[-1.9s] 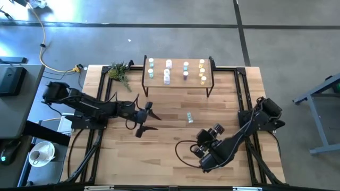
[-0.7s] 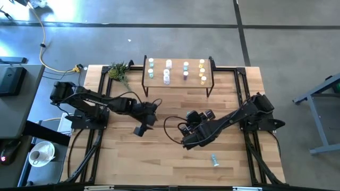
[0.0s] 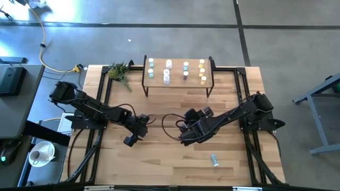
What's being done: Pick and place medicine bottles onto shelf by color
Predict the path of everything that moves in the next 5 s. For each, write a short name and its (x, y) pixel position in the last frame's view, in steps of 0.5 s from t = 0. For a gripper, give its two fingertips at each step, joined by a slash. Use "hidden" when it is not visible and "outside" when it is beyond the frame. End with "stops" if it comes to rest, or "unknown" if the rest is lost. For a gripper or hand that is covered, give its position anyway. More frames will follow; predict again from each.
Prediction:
teal medicine bottle with white cap: hidden hidden hidden hidden (190, 117) (190, 117) (191, 117) (188, 120) (185, 124) hidden hidden
robot's left gripper: (147, 133)/(143, 140) (144, 132)/(140, 139) (143, 127)/(140, 135) (143, 127)/(140, 135) (143, 127)/(140, 135) (143, 127)/(140, 135) (143, 127)/(140, 135) (143, 127)/(140, 135) (143, 127)/(141, 135) (146, 127)/(144, 134) (149, 123)/(148, 130)
robot's right gripper: (189, 116)/(194, 112) (187, 114)/(191, 110) (187, 113)/(191, 108) (187, 115)/(191, 111) (186, 115)/(190, 111) (187, 117)/(191, 113) (188, 118)/(192, 115) (189, 119)/(191, 117) (178, 125)/(179, 123) (166, 130)/(167, 127) (165, 129)/(164, 126)

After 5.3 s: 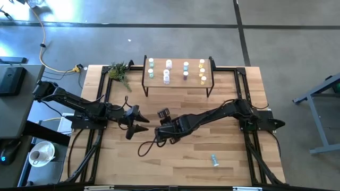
teal medicine bottle with white cap: hidden hidden (165, 121) (164, 121) (159, 124) (159, 123) (159, 123) (158, 122) (156, 122) stops
robot's left gripper: (149, 123)/(148, 130) (150, 121)/(150, 128) (151, 120)/(150, 126) (154, 111)/(152, 119) (155, 116)/(150, 122) (159, 118)/(153, 124) (162, 120)/(156, 126) (161, 122)/(155, 127) (160, 122)/(154, 126) stops
robot's right gripper: (163, 125)/(162, 123) (164, 121)/(162, 120) (165, 123)/(162, 123) (164, 123)/(161, 124) (159, 126)/(157, 127) (158, 127)/(155, 128) (158, 125)/(156, 126) (157, 122)/(154, 123) (155, 126)/(153, 127) stops

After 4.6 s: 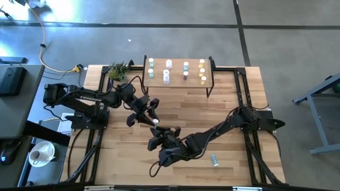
teal medicine bottle with white cap: (156, 124) (156, 124) (155, 123) (155, 121) (157, 114) (160, 105) (161, 106) (163, 107) (165, 108) (165, 111) (165, 113)
robot's left gripper: (159, 122)/(155, 126) (158, 123)/(155, 126) (157, 123)/(154, 125) (158, 121)/(155, 123) (160, 113)/(158, 115) (162, 104)/(161, 106) (163, 104)/(162, 106) (165, 107)/(164, 110) (167, 107)/(166, 110) (167, 110)/(167, 113) (167, 112)/(166, 115)
robot's right gripper: (154, 126)/(152, 127) (154, 125)/(151, 126) (154, 125)/(151, 126) (155, 128)/(150, 128) (156, 128)/(153, 126) (161, 113)/(160, 109) (165, 90)/(166, 86) (166, 73)/(169, 66) (167, 94)/(169, 87) (181, 100)/(183, 93) (196, 108)/(198, 102)

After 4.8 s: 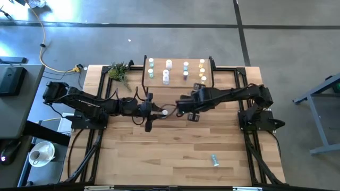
robot's right gripper: (191, 104)/(193, 97) (192, 114)/(194, 110) (176, 118)/(177, 113) (168, 118)/(169, 113) (166, 116)/(166, 115) (165, 115)/(165, 115) (165, 115)/(165, 115) (164, 115)/(164, 115) (164, 114)/(164, 114) (164, 115)/(164, 115) (164, 116)/(165, 111)

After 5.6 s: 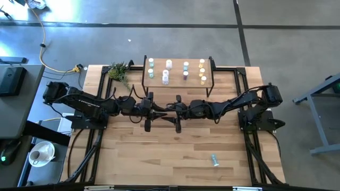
robot's left gripper: (168, 111)/(167, 114) (168, 111)/(168, 113) (168, 110)/(168, 113) (168, 110)/(168, 113) (168, 110)/(168, 113) (168, 110)/(168, 112) (168, 110)/(168, 112) (168, 110)/(168, 112) (168, 109)/(167, 116) (162, 105)/(161, 114) (152, 102)/(151, 111)

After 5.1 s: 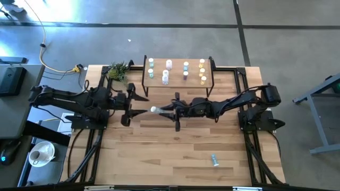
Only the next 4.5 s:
teal medicine bottle with white cap: (157, 110) (160, 108) (160, 112) (152, 115) (151, 114) stops
robot's left gripper: (150, 101)/(148, 111) (148, 103)/(146, 112) (146, 99)/(145, 109) (151, 105)/(149, 114) (152, 108)/(149, 117) (158, 109)/(156, 118) (157, 110)/(155, 119) (155, 110)/(152, 119) (156, 110)/(153, 119) (156, 110)/(154, 116)
robot's right gripper: (159, 113)/(159, 110) (162, 111)/(161, 108) (162, 115)/(161, 111) (155, 118)/(154, 114) (152, 117)/(151, 113) stops

